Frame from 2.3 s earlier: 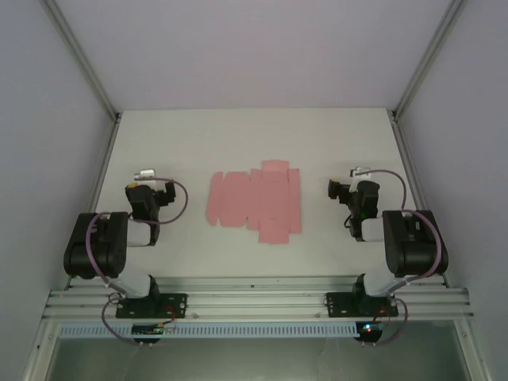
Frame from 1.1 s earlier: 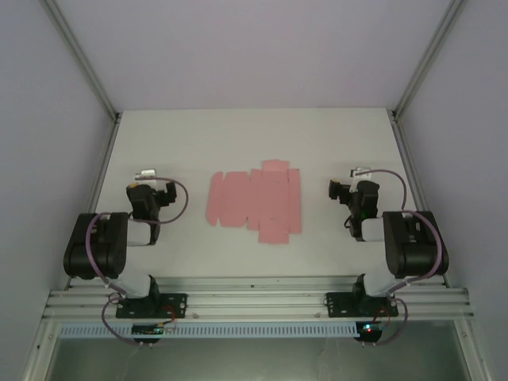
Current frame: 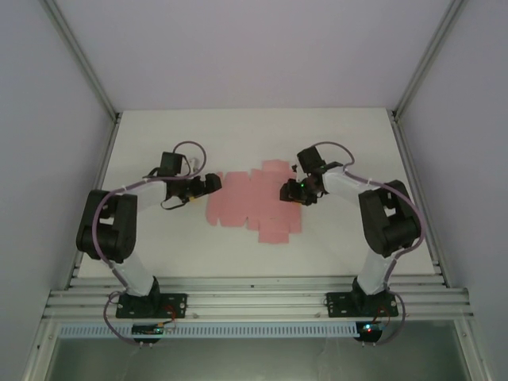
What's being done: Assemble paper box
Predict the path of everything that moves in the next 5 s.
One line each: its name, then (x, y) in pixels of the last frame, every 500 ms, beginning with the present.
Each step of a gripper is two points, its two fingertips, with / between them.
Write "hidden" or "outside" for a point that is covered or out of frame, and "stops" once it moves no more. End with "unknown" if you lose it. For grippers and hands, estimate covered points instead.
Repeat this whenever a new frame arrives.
pink paper box: (256, 200) (253, 198) (254, 195) (257, 176) (265, 158) (264, 162) (262, 176) (258, 201) (257, 207) stops
robot's left gripper: (202, 190)/(221, 184) (215, 195)/(231, 189) (227, 189)/(228, 188) (230, 172)/(230, 172) (230, 163)/(230, 163) (228, 162)/(228, 162) (190, 173)/(214, 172) (184, 185)/(209, 181) (182, 181)/(207, 177) (186, 181)/(210, 177) (200, 189)/(223, 190)
robot's right gripper: (282, 197)/(292, 198) (284, 199)/(291, 201) (284, 197)/(291, 200) (298, 170)/(312, 175) (304, 173)/(311, 173) (309, 167)/(309, 167) (299, 188)/(299, 188) (291, 186)/(291, 186) (271, 175)/(271, 175) (255, 177)/(255, 177) (258, 179)/(258, 179)

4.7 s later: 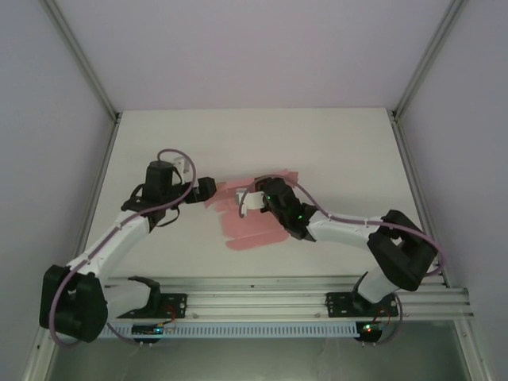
pink paper box: (254, 208) (253, 208) (253, 207) (252, 206) (252, 208) (252, 206) (254, 206) (257, 206) (259, 205) (260, 203) (261, 200)
robot's left gripper: (190, 185)/(213, 182) (205, 189)/(228, 191) (213, 180)/(236, 181) (198, 195)/(216, 193) (215, 193)/(223, 193) (224, 191)/(224, 191) (243, 189)/(243, 189) (227, 187)/(239, 192) (181, 178)/(208, 176) (185, 189)/(208, 182) (213, 185)/(234, 187)
robot's right gripper: (256, 178)/(256, 177) (259, 179)/(259, 179) (263, 178)/(264, 178) (269, 175)/(269, 175) (271, 179)/(272, 179) (274, 178)/(274, 177) (269, 177)/(269, 177) (267, 179)/(267, 179) (263, 179)/(263, 178) stops

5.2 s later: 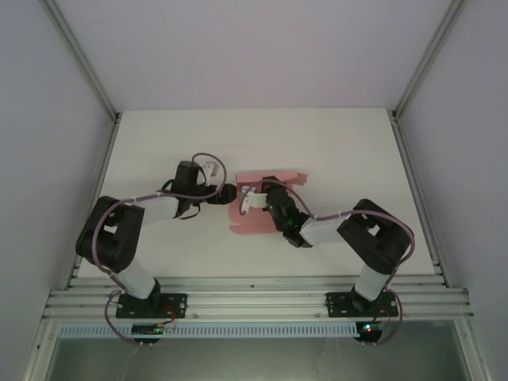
robot's left gripper: (216, 187)/(237, 189) (211, 191)/(228, 194) (222, 189)/(236, 194) (230, 185)/(243, 192) (238, 183)/(249, 190) (245, 183)/(252, 187) (246, 181)/(255, 188) (249, 179)/(252, 181) (248, 176)/(249, 177) stops

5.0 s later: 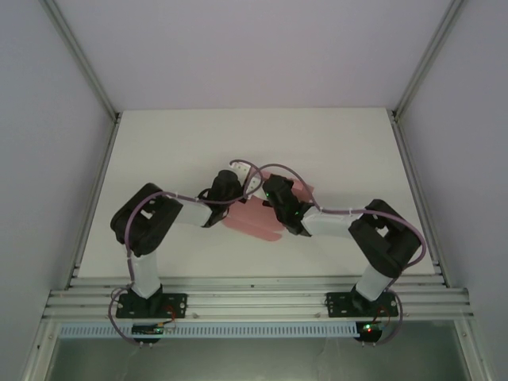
pink paper box: (264, 202) (255, 200) (251, 198) (253, 199) (248, 193) (247, 190) (246, 192) (244, 193) (243, 196) stops
robot's left gripper: (246, 174)/(247, 174) (234, 168)/(235, 168) (231, 172)/(233, 173) (234, 174)/(235, 174) (226, 171)/(227, 171) (221, 167)/(222, 167) (225, 169)/(226, 169) (224, 170)/(226, 170) stops
robot's right gripper: (270, 177)/(271, 176) (269, 182)/(291, 160) (288, 169)/(317, 159) (268, 173)/(294, 165) (277, 174)/(303, 166) (293, 188)/(320, 185) (280, 179)/(304, 176) (267, 179)/(288, 177) (264, 182)/(289, 177) (297, 167)/(322, 162) (288, 168)/(304, 167)

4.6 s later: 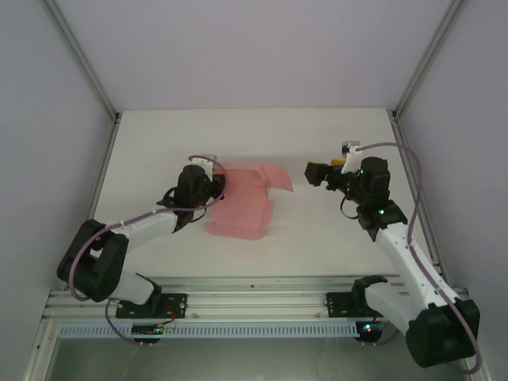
pink paper box: (243, 198) (241, 199) (239, 200) (237, 200) (238, 195) (243, 194) (249, 190) (246, 192) (243, 191) (244, 190) (252, 189)
robot's right gripper: (308, 161)/(332, 159) (278, 172)/(293, 169) (259, 179)/(273, 174) (265, 185)/(275, 179) (254, 185)/(265, 178) (262, 168)/(263, 167) (272, 163)/(273, 162) (267, 172)/(274, 170) (251, 168)/(271, 161) (261, 173)/(276, 167) (271, 165)/(272, 165)

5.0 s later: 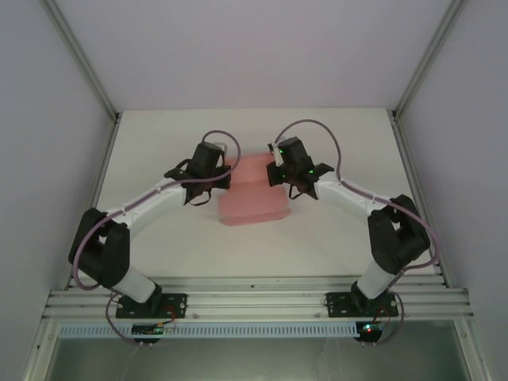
pink paper box: (252, 189) (259, 185) (260, 186) (252, 191) (235, 202) (225, 211) (237, 206) (239, 205) (239, 205) (239, 205) (243, 198)
robot's left gripper: (225, 170)/(227, 170) (229, 167)/(230, 167) (232, 169)/(233, 169) (227, 171)/(228, 171) (225, 171)/(226, 171) (234, 183)/(235, 184) (248, 178)/(248, 191) (250, 153)/(258, 180) (182, 154)/(211, 154) (163, 175)/(191, 166) (165, 176)/(192, 168)
robot's right gripper: (271, 166)/(272, 165) (280, 158)/(281, 158) (279, 161)/(280, 161) (261, 172)/(284, 164) (293, 158)/(318, 156) (318, 189)/(344, 196) (320, 194)/(346, 202) (311, 189)/(336, 193) (251, 185)/(272, 171) (240, 193)/(251, 180) (246, 185)/(247, 184)

